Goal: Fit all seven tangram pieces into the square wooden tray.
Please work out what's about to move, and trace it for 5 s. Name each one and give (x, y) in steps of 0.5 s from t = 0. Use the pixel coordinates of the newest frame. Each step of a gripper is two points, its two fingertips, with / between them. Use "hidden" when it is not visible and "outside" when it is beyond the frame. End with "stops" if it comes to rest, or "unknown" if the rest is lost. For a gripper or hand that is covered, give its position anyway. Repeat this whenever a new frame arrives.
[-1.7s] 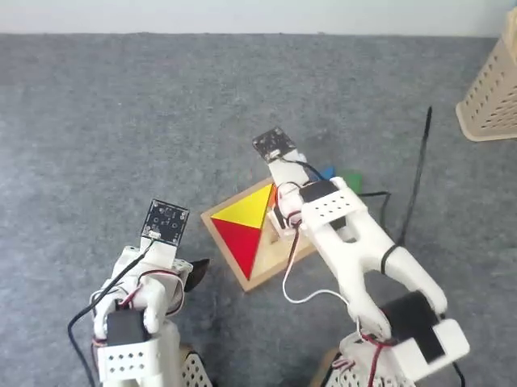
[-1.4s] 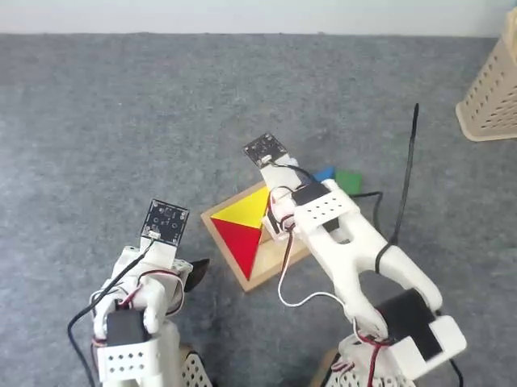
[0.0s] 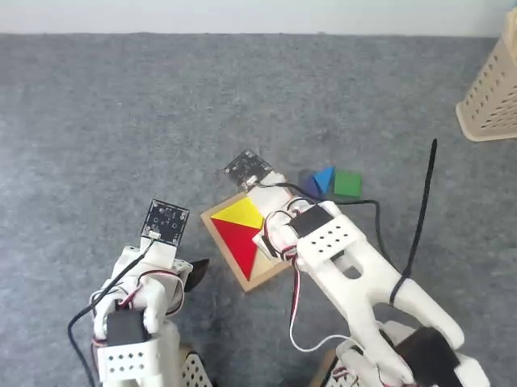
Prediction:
right gripper: (278, 239)/(284, 234) (269, 247)/(275, 242) (267, 246)/(272, 241) (272, 245)/(278, 240) (276, 253)/(282, 247) (274, 259)/(277, 252) (274, 261)/(275, 252) (276, 263)/(274, 253) (278, 267)/(274, 256) (274, 266)/(270, 255) (269, 264)/(266, 253)

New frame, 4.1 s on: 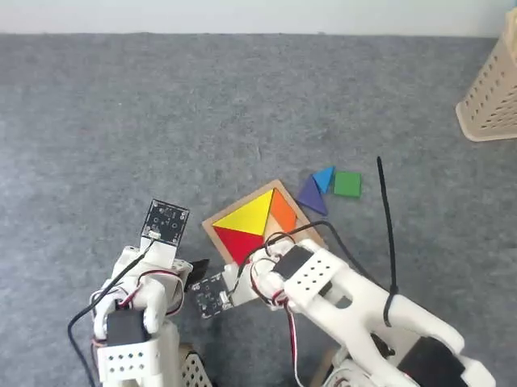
right gripper: (278, 268)/(274, 257) (273, 266)/(269, 255) (268, 264)/(265, 252) (268, 263)/(265, 252) (270, 262)/(268, 252) (272, 262)/(271, 252) (271, 259)/(273, 250) (269, 256)/(274, 248) (271, 250)/(276, 243) (272, 245)/(279, 239) (266, 247)/(272, 240)

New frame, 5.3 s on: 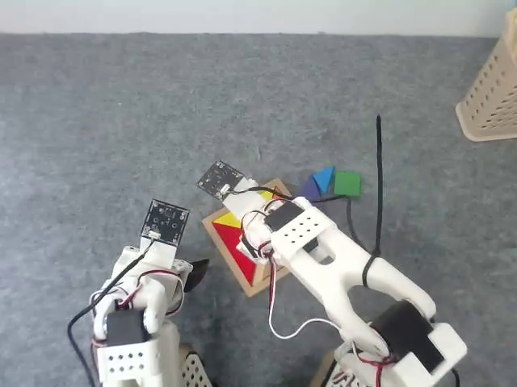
brown small triangle: (271, 264) (271, 264) (271, 264) (271, 264) (271, 263) (272, 261) (274, 259) hidden hidden (275, 226) (275, 226)
right gripper: (262, 248)/(268, 241) (268, 247)/(274, 240) (272, 248)/(277, 243) (266, 254)/(271, 248) (268, 254)/(273, 248) (280, 253)/(285, 247) (283, 252)/(289, 246) (281, 253)/(287, 248) (280, 237)/(286, 232) (281, 221)/(287, 217) (290, 214)/(296, 211)

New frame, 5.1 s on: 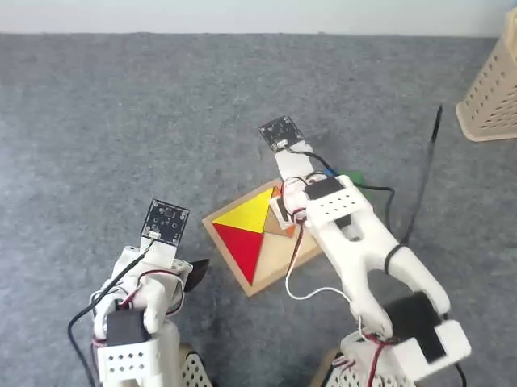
right gripper: (292, 213)/(298, 210) (289, 214)/(296, 211) (316, 193)/(332, 188) (330, 187)/(355, 183) (334, 181)/(363, 178) (331, 176)/(360, 174) (327, 180)/(355, 178) (323, 190)/(351, 187) (297, 222)/(321, 210) (272, 254)/(286, 232) (270, 259)/(279, 235)

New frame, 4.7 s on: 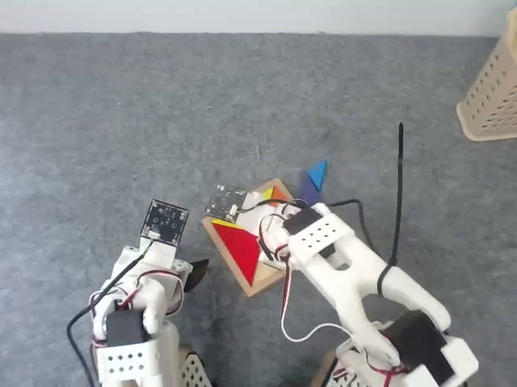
right gripper: (271, 258)/(280, 234) (270, 260)/(278, 235) (270, 262)/(277, 236) (273, 258)/(283, 231) (286, 250)/(298, 231) (286, 246)/(293, 236) (294, 224)/(303, 217) (311, 191)/(324, 185) (305, 174)/(323, 169) (305, 170)/(326, 166) (308, 169)/(330, 166)

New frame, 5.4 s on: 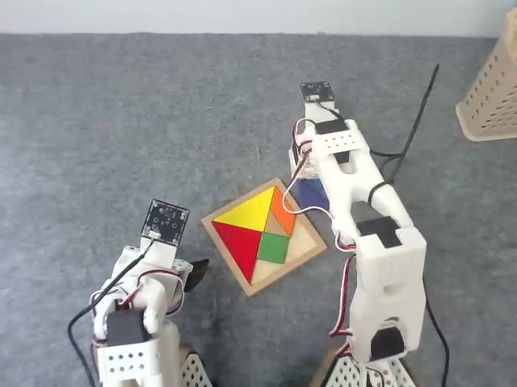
light blue small triangle: (318, 177) (319, 177) hidden hidden (317, 168) (318, 167) (324, 165) (323, 179) (317, 208) (304, 223) (289, 233)
right gripper: (307, 173)/(327, 170) (309, 171)/(328, 169) (312, 168)/(331, 167) (311, 165)/(332, 166) (307, 164)/(329, 167) (309, 162)/(328, 165) (317, 161)/(333, 164) (315, 172)/(332, 175) (309, 203)/(326, 202) (301, 209)/(319, 206) (293, 208)/(312, 204)

